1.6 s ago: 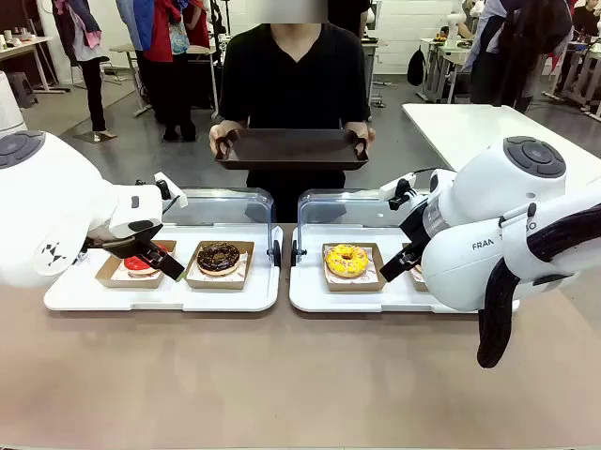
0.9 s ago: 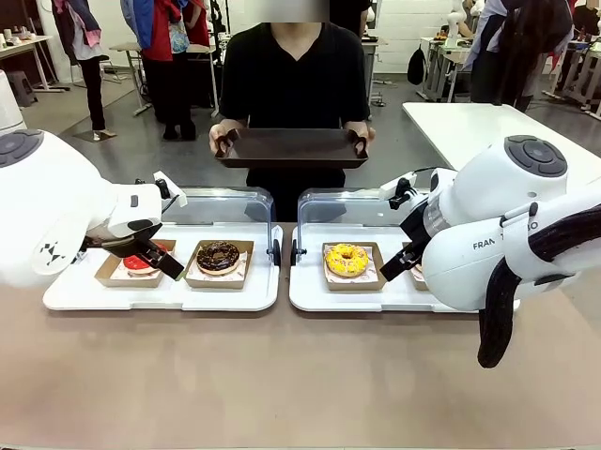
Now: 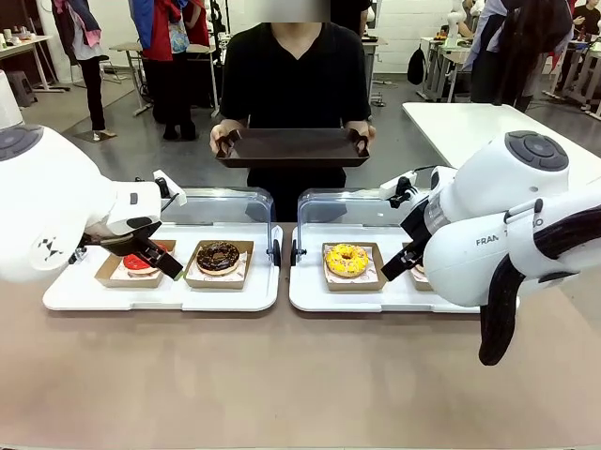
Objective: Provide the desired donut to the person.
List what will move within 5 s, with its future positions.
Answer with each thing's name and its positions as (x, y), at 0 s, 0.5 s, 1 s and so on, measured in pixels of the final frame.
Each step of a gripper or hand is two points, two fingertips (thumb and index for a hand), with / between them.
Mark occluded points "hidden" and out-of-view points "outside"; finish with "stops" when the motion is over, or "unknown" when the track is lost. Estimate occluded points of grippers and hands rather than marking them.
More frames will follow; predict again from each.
dark serving tray with handles: (293, 147) (294, 147) (295, 146) (296, 146) (296, 145) (297, 145) (296, 145) (297, 141) (301, 138) stops
hand on the left: (222, 134)/(218, 152) (223, 134)/(219, 151) (225, 133)/(219, 150) (226, 133)/(220, 150) (226, 132)/(220, 149) (226, 132)/(221, 149) (224, 132)/(220, 149) (220, 129)/(219, 147) (217, 122)/(220, 140) (222, 98)/(214, 115) (218, 140)/(213, 174)
hand on the right: (363, 135)/(362, 150) (365, 135)/(363, 150) (366, 134)/(364, 149) (368, 134)/(366, 149) (369, 133)/(367, 148) (370, 133)/(367, 148) (368, 133)/(365, 148) (368, 130)/(366, 145) (371, 127)/(369, 142) stops
robot's left gripper: (179, 278)/(149, 257) (137, 208)/(105, 186) (123, 172)/(89, 152) (113, 163)/(92, 156) (34, 133)/(56, 141) outside/(18, 130) outside/(9, 116) stops
robot's right gripper: (418, 253)/(386, 275) (474, 198)/(438, 222) (492, 157)/(452, 182) (493, 158)/(467, 169) (550, 134)/(565, 124) (592, 157)/outside outside stops

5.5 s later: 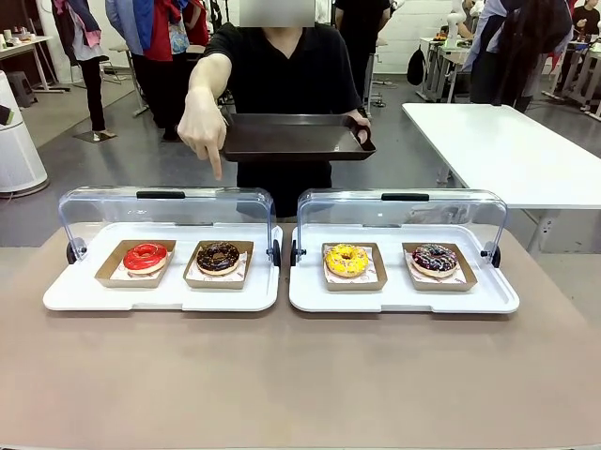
hand on the right: (364, 125)/(362, 142) (366, 126)/(364, 143) (368, 128)/(365, 145) (371, 128)/(368, 146) stops
robot's left gripper: outside/(9, 120) outside/(9, 120) outside/(25, 125) (70, 203)/(114, 183) (145, 265)/(170, 237) (154, 275)/(176, 244) (156, 276)/(178, 246) (175, 290)/(195, 260) (180, 299)/(198, 269) (184, 297)/(200, 267) (185, 298)/(200, 268)

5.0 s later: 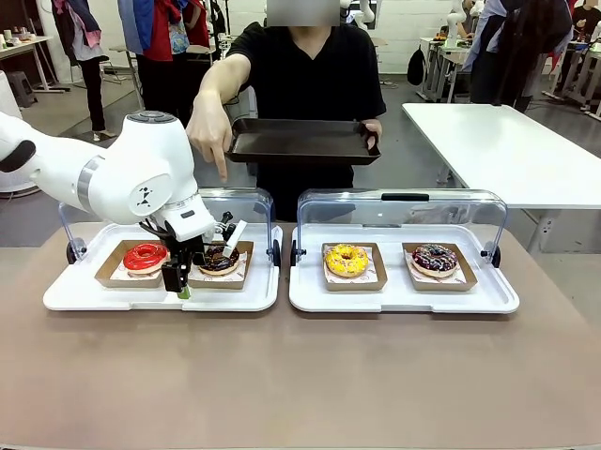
chocolate donut in cardboard box: (219, 263) (219, 263) (219, 263) (218, 266) (216, 269) (211, 261) (201, 241) (190, 217) (183, 196) (185, 192) (213, 172)
dark serving tray with handles: (303, 142) (302, 141) (302, 141) (301, 141) (302, 142) (303, 144) (300, 146) (294, 149) (288, 153) (284, 162) (281, 167)
hand on the left: (227, 148)/(224, 180) (227, 150)/(225, 181) (226, 150)/(224, 182) (225, 151)/(223, 182) (224, 142)/(223, 172) (222, 133)/(220, 153) (220, 133)/(216, 148) (219, 133)/(212, 150) (216, 136)/(208, 154) (209, 145)/(200, 162) (206, 149)/(195, 166)
hand on the right: (375, 130)/(371, 147) (374, 130)/(370, 146) (373, 130)/(370, 146) (373, 131)/(369, 147) (374, 132)/(370, 148) (376, 134)/(373, 150) (376, 136)/(373, 153) (374, 137)/(371, 155) (373, 139)/(369, 159) (375, 145)/(371, 168) (375, 148)/(371, 172)
robot's left gripper: (185, 298)/(200, 268) (183, 303)/(197, 274) (189, 293)/(192, 286) (189, 294)/(191, 291) (190, 293)/(190, 292) (181, 290)/(182, 290) (149, 243)/(149, 243) (133, 214)/(134, 213) (135, 214)/(135, 214) (134, 214)/(135, 213) (164, 177)/(165, 176)

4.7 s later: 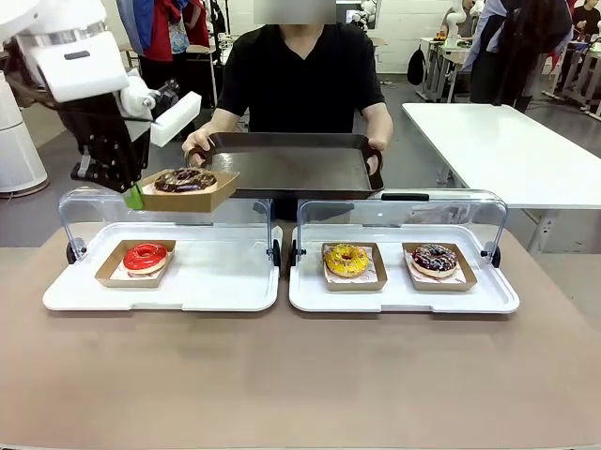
chocolate donut in cardboard box: (186, 190) (232, 160) (273, 139) (296, 152) (308, 162) (307, 163) (307, 165) (304, 165) (300, 165) (298, 161) (310, 143)
dark serving tray with handles: (283, 166) (281, 167) (279, 168) (277, 168) (278, 167) (277, 167) (276, 168) (274, 168) (271, 169) (268, 164) (281, 147)
hand on the left: (207, 148)/(196, 165) (205, 149)/(194, 166) (203, 150)/(192, 167) (202, 150)/(191, 167) (203, 150)/(191, 167) (202, 150)/(191, 167) (201, 150)/(191, 167) (198, 151)/(187, 168) (194, 153)/(183, 169) (192, 148)/(181, 164) (207, 133)/(198, 148)
hand on the right: (376, 147)/(372, 172) (375, 149)/(371, 173) (374, 151)/(370, 173) (373, 151)/(369, 173) (373, 151)/(369, 172) (371, 151)/(368, 172) (370, 151)/(367, 172) (367, 151)/(364, 172) (365, 152)/(361, 172) (363, 148)/(359, 169) (367, 130)/(366, 152)
robot's left gripper: (137, 208)/(138, 208) (188, 162)/(188, 161) (239, 148)/(239, 148) (267, 165)/(267, 165) (279, 172)/(279, 172) (282, 177)/(290, 156) (284, 174)/(290, 158) (282, 173)/(292, 148) (272, 166)/(284, 142) (123, 165)/(155, 133) (27, 214)/(64, 177)

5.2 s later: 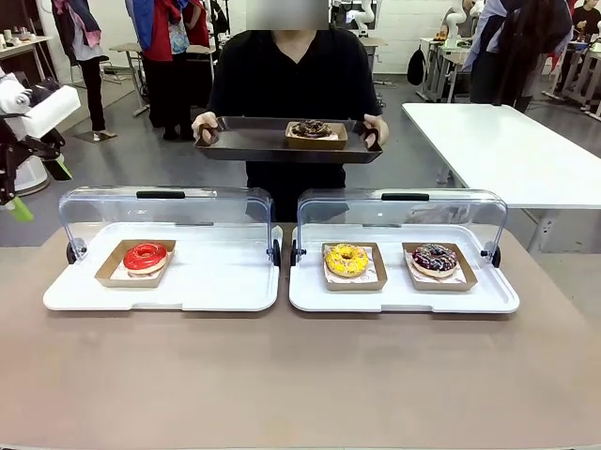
chocolate donut in cardboard box: (316, 135) (322, 140) (326, 144) (327, 141) (328, 140) (327, 140) (327, 142) (325, 141) stops
dark serving tray with handles: (288, 140) (298, 144) (304, 146) (304, 144) (305, 143) (306, 143) (305, 143) (304, 144) (303, 145) stops
hand on the left: (215, 126)/(207, 141) (232, 133)/(225, 147) (236, 130)/(230, 146) (203, 113)/(199, 131) (143, 113)/(140, 133) (131, 142)/(122, 167) (132, 148)/(123, 176) (132, 145)/(123, 175) (130, 147)/(121, 177) stops
robot's left gripper: (30, 222)/(67, 185) (31, 220)/(67, 184) (30, 220)/(67, 183) (1, 211)/(34, 181) outside outside outside outside outside (39, 259)/(74, 220) (55, 300)/(87, 267)

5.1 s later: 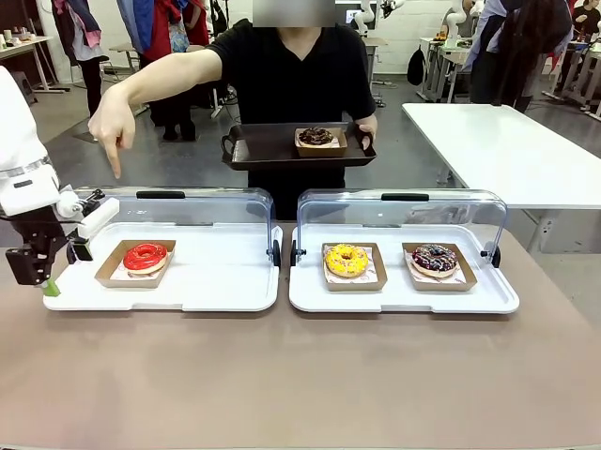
hand on the left: (126, 147)/(118, 178) (125, 152)/(118, 182) (128, 151)/(122, 181) (131, 150)/(125, 180) (132, 149)/(125, 179) (130, 148)/(123, 177) (129, 148)/(122, 177) (129, 147)/(122, 176) (129, 147)/(121, 176) (132, 146)/(125, 173) (137, 139)/(128, 162)
robot's left gripper: (56, 298)/(88, 265) (58, 297)/(89, 265) (62, 299)/(94, 268) (89, 298)/(114, 268) (100, 294)/(121, 265) (96, 295)/(116, 266) (95, 296)/(114, 267) (97, 299)/(114, 274) (100, 297)/(112, 279) (104, 294)/(107, 290) (104, 289)/(105, 289)

